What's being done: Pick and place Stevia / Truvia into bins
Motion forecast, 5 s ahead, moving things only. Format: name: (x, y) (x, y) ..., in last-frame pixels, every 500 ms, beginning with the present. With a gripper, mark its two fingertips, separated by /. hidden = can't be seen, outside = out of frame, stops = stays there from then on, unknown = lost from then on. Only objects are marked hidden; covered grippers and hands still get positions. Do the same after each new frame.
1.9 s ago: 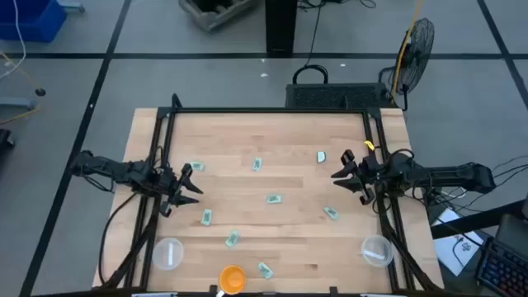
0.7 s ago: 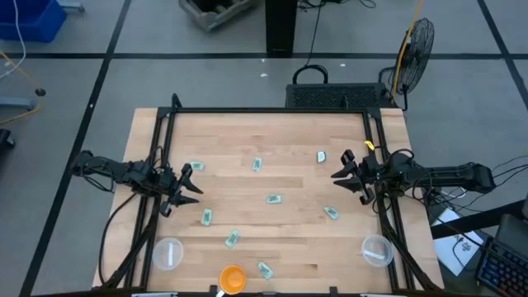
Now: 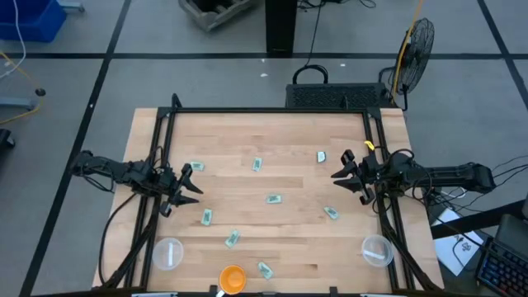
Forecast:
robot's left gripper: (203, 194)/(199, 202) (203, 194)/(198, 202) (202, 190)/(198, 197) (202, 188)/(199, 196) (203, 188)/(199, 196) (204, 169)/(204, 176) (200, 155)/(203, 162) (200, 153)/(202, 160) (200, 154)/(202, 160) (201, 155)/(203, 162) (192, 141)/(196, 147)
robot's right gripper: (332, 183)/(330, 178) (332, 182)/(330, 178) (332, 182)/(330, 178) (332, 182)/(330, 178) (333, 183)/(330, 178) (326, 174)/(326, 169) (323, 166)/(325, 162) (323, 163)/(327, 155) (321, 162)/(326, 153) stops

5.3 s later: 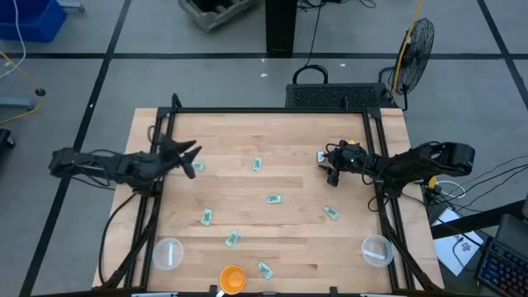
green sweetener packet: (321, 157) (321, 156) (321, 159) (320, 187) (322, 214) hidden hidden hidden (375, 254) stops
robot's left gripper: (198, 142)/(203, 147) (207, 146)/(213, 150) (210, 146)/(215, 151) (210, 146)/(215, 151) (212, 150)/(217, 155) (212, 149)/(217, 154) (211, 142)/(216, 147) (210, 140)/(216, 144) (212, 142)/(217, 147) (202, 146)/(208, 149) (199, 163)/(205, 166)
robot's right gripper: (318, 164)/(321, 155) (320, 162)/(322, 157) (315, 152)/(315, 151) (328, 201)/(328, 201) (327, 231)/(327, 231) (366, 241)/(366, 241) (376, 250)/(377, 250) (376, 251)/(379, 248) (357, 240)/(359, 238) (335, 185)/(337, 181) (332, 181)/(334, 177)

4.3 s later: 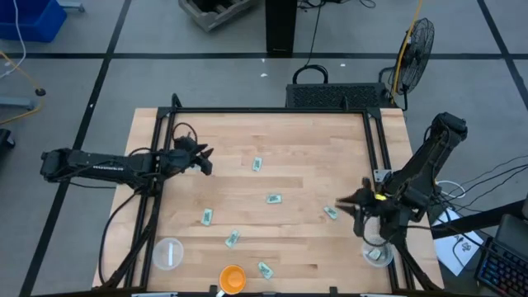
robot's left gripper: (208, 144)/(213, 148) (200, 159)/(206, 162) (200, 164)/(204, 166) (213, 169)/(213, 169) (193, 212)/(193, 212) (173, 255)/(173, 255) (173, 256)/(174, 258) (173, 253)/(174, 255) (172, 252)/(173, 254) (173, 247)/(177, 253) (174, 247)/(178, 250)
robot's right gripper: (335, 203)/(336, 199) (334, 177)/(336, 173) (331, 183)/(333, 180) (331, 184)/(333, 180) (331, 183)/(333, 180) (331, 183)/(333, 180) (331, 183)/(333, 180) (330, 176)/(332, 173) (329, 172)/(330, 168) (328, 171)/(330, 168) (323, 183)/(324, 179)

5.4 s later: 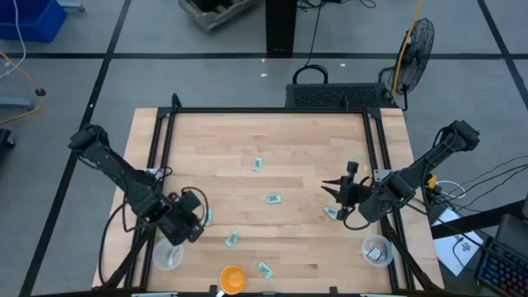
green sweetener packet: (206, 217) (206, 217) (206, 217) (206, 217) hidden hidden hidden hidden hidden (172, 254) (172, 254)
robot's left gripper: (197, 216)/(200, 219) (198, 212)/(202, 216) (203, 209)/(208, 216) (206, 208)/(209, 216) (207, 211)/(208, 213) (205, 233)/(205, 234) (174, 249)/(174, 249) (169, 245)/(171, 247) (173, 245)/(176, 247) (197, 214)/(197, 218) (206, 188)/(208, 192)
robot's right gripper: (322, 185)/(323, 182) (322, 186)/(323, 182) (322, 186)/(323, 182) (322, 186)/(323, 182) (322, 186)/(323, 182) (322, 186)/(323, 182) (322, 186)/(323, 182) (320, 188)/(321, 184) (313, 179)/(314, 176) (311, 189)/(311, 185) (329, 211)/(329, 208)

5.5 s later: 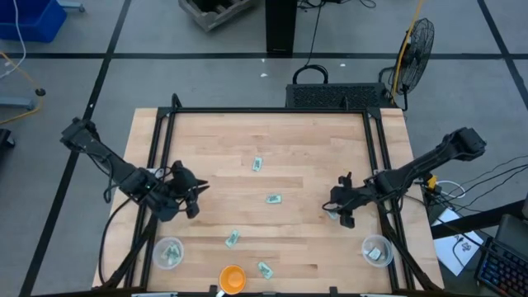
green sweetener packet: (331, 213) (331, 213) (329, 214) (334, 230) (349, 245) (351, 247) (370, 252) (375, 253) stops
robot's left gripper: (208, 182)/(210, 186) (209, 179)/(211, 182) (210, 175)/(211, 179) (210, 178)/(211, 182) (210, 178)/(211, 181) (210, 177)/(211, 181) (211, 178)/(212, 182) (211, 178)/(212, 182) (211, 178)/(212, 182) (210, 176)/(212, 180) (214, 166)/(216, 170)
robot's right gripper: (329, 211)/(329, 204) (328, 211)/(328, 204) (327, 210)/(327, 210) (326, 225)/(325, 225) (353, 251)/(353, 251) (344, 245)/(343, 245) (370, 248)/(370, 248) (383, 246)/(383, 246) (380, 247)/(384, 245) (363, 246)/(366, 243) (330, 210)/(331, 204)

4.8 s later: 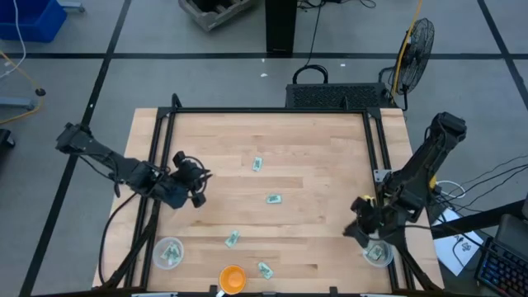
robot's left gripper: (211, 171)/(213, 174) (230, 171)/(231, 175) (243, 165)/(246, 168) (252, 167)/(254, 169) (253, 166)/(255, 168) (252, 162)/(255, 164) (252, 164)/(255, 166) (252, 165)/(255, 167) (251, 164)/(254, 166) (249, 158)/(251, 160) (250, 160)/(250, 161)
robot's right gripper: (343, 234)/(345, 230) (324, 167)/(328, 162) (315, 165)/(319, 160) stops

